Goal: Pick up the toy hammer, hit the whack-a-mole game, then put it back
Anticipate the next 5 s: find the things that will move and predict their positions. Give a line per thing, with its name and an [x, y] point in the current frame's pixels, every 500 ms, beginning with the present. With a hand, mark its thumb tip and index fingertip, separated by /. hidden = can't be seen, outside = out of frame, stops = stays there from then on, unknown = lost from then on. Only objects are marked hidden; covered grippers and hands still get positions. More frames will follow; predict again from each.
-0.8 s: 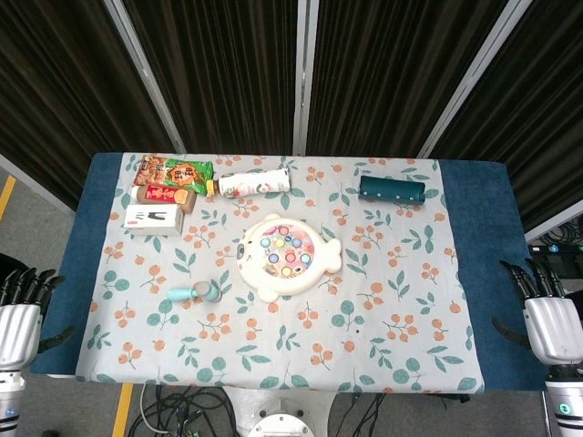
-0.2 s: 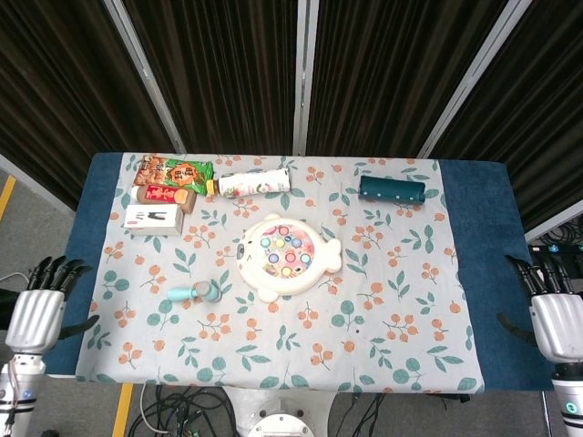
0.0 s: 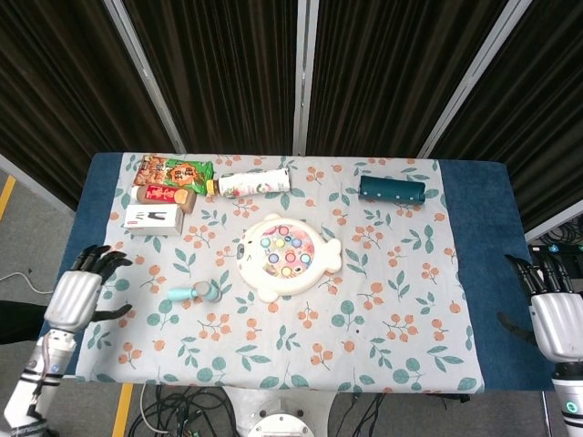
light blue toy hammer: [196, 292] [196, 292] [196, 292] [196, 292] [196, 292] [196, 293] [198, 287] [225, 261] [250, 248] [264, 253] [261, 251]
left robot hand: [131, 306]/[132, 263] [185, 305]/[191, 271] [199, 305]/[202, 279] [199, 302]/[199, 281] [199, 299]/[197, 283] [199, 299]/[195, 284] [201, 291]/[197, 277] [226, 267]/[224, 253] [251, 254]/[251, 240] [265, 257]/[267, 246] [263, 256]/[264, 245]
right robot hand: [497, 313]/[505, 255] [497, 313]/[505, 254] [497, 312]/[504, 254] [498, 313]/[504, 254] [498, 313]/[505, 254] [498, 313]/[505, 254] [504, 315]/[512, 256] [508, 319]/[518, 261] [510, 323]/[522, 265] [512, 325]/[525, 266] [513, 324]/[527, 266]

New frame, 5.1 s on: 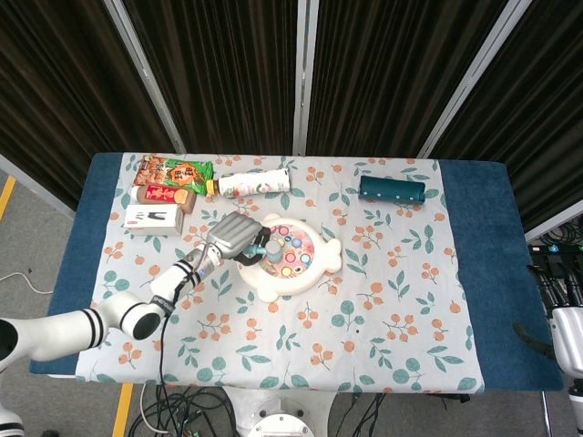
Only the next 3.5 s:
light blue toy hammer: [261, 250] [259, 249] [257, 251] [211, 253] [196, 264] stops
left robot hand: [262, 255]/[263, 244] [261, 254]/[261, 243] [260, 256]/[259, 245] [214, 259]/[210, 246] [200, 269]/[194, 259] [197, 269]/[199, 251] [195, 280]/[201, 251] [193, 280]/[203, 250]

